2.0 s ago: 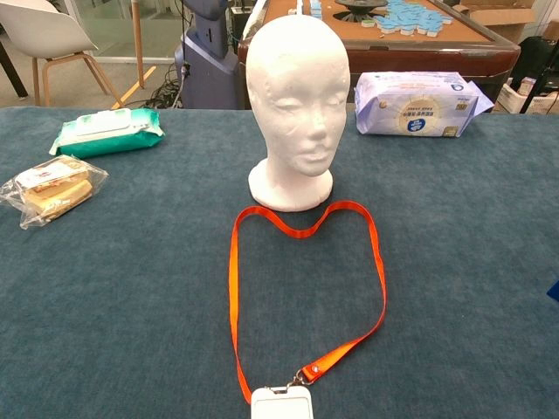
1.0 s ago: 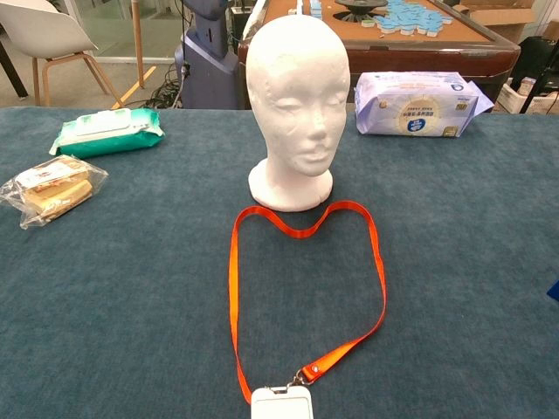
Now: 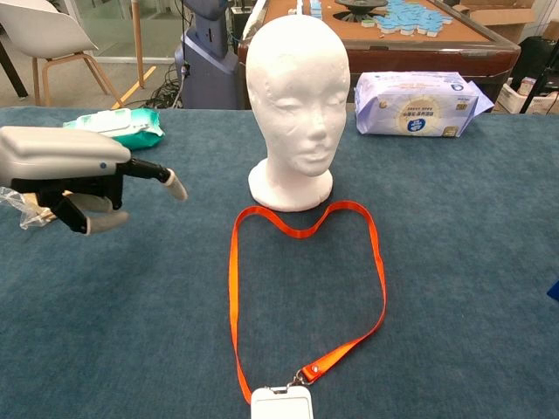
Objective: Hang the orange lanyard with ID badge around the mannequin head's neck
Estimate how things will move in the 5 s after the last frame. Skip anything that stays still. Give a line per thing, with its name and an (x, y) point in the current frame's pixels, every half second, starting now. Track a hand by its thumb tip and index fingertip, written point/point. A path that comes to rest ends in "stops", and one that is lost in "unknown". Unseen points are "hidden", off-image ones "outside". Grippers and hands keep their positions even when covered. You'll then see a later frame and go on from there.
orange lanyard with ID badge: (301, 316) (301, 316) (301, 316) (291, 316) (273, 316) (265, 316) (260, 316) (256, 316) (254, 318) (259, 321) (262, 322)
left robot hand: (126, 216)/(184, 197) (189, 248)/(244, 230) (197, 260)/(241, 250) (165, 255)/(203, 253) (114, 251)/(154, 250) (104, 248)/(144, 244) (101, 245)/(140, 243) (96, 244)/(135, 241) (87, 241)/(126, 238) (76, 242)/(116, 238) (84, 248)/(137, 220)
right robot hand: outside outside outside outside outside (481, 209)/(428, 206) (414, 236)/(368, 244) (406, 253)/(364, 262) (423, 262)/(378, 270) (451, 260)/(403, 265) (434, 267)/(388, 220)

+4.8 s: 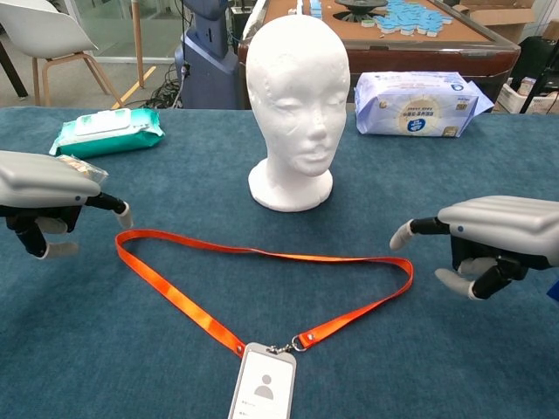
left robot hand: (77, 249)/(128, 227) (94, 247)/(151, 209) (137, 242)/(166, 223) (164, 241)/(189, 222) (170, 243)/(181, 232) (172, 245)/(176, 235) (179, 245)/(178, 238) (181, 245)/(178, 239) (179, 242)/(176, 236) stops
right robot hand: (438, 273)/(393, 247) (428, 258)/(380, 179) (434, 228)/(390, 149) (441, 233)/(396, 156) (448, 237)/(403, 160) (451, 237)/(405, 162) (459, 242)/(413, 167) (436, 250)/(404, 202) (402, 259)/(384, 230) (376, 262)/(370, 240) (364, 264)/(362, 244)

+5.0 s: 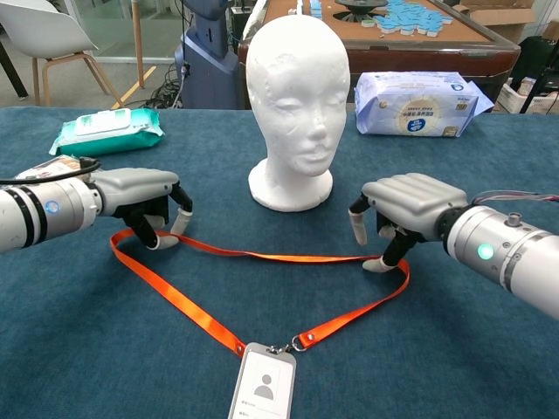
orange lanyard with ID badge: (260, 322) (259, 322) (259, 322) (259, 316) (289, 258) (334, 172) (339, 134) (326, 131) (321, 127) (318, 127) (319, 134)
left robot hand: (176, 240)/(175, 235) (175, 239)/(173, 234) (175, 239)/(173, 233) (175, 224)/(173, 219) (194, 133)/(192, 126) (224, 18)/(221, 11) (225, 1)/(224, 0) (219, 0)/(220, 0) (222, 8)/(222, 4) (223, 28)/(224, 10) (221, 49)/(223, 0)
right robot hand: (364, 264)/(362, 244) (358, 260)/(361, 247) (354, 255)/(360, 247) (348, 241)/(356, 236) (386, 149)/(397, 142) (447, 27)/(458, 21) (444, 0)/(449, 0) (414, 0)/(418, 0) (405, 4)/(412, 1) (398, 13)/(408, 6) (393, 22)/(402, 9)

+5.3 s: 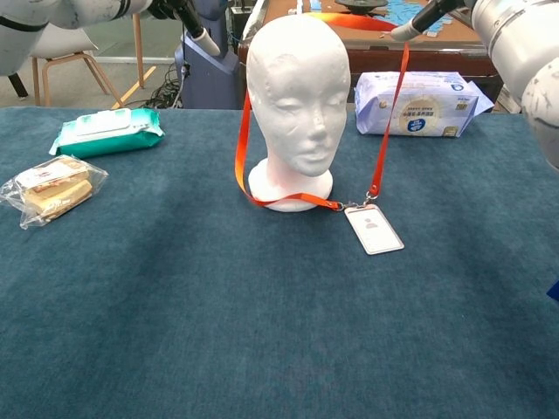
orange lanyard with ID badge: (325, 139) (325, 154) (325, 190) (325, 190) (325, 190) (325, 190) (325, 190) (325, 190) (323, 192) (318, 198) (315, 204)
left robot hand: (217, 53)/(220, 0) (213, 60)/(215, 0) (195, 41)/(199, 0) (151, 32)/(162, 0) (69, 36)/(81, 4) (20, 64)/(38, 10) outside outside outside outside outside
right robot hand: (391, 34)/(393, 0) (385, 42)/(384, 0) (383, 19)/(384, 0) (409, 22)/(415, 0) (471, 60)/(464, 67) (493, 126)/(467, 154) (469, 183)/(438, 201) (423, 211)/(398, 224) (399, 225)/(376, 238) (383, 230)/(358, 242) (376, 216)/(351, 228)

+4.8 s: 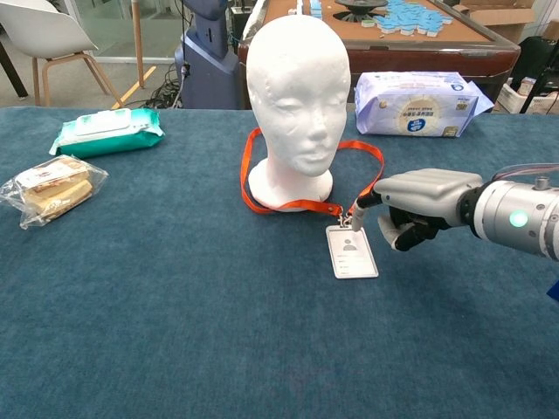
orange lanyard with ID badge: (315, 203) (314, 204) (311, 218) (306, 232) (305, 233) (305, 233) (304, 234) (301, 235) stops
right robot hand: (382, 218)/(355, 230) (368, 213)/(345, 225) (343, 228)/(321, 240) (338, 246)/(312, 259) (372, 261)/(343, 275) (379, 275)/(348, 289) (392, 279)/(361, 294) (371, 297)/(340, 312) (394, 267)/(357, 274) (491, 218)/(450, 196) outside

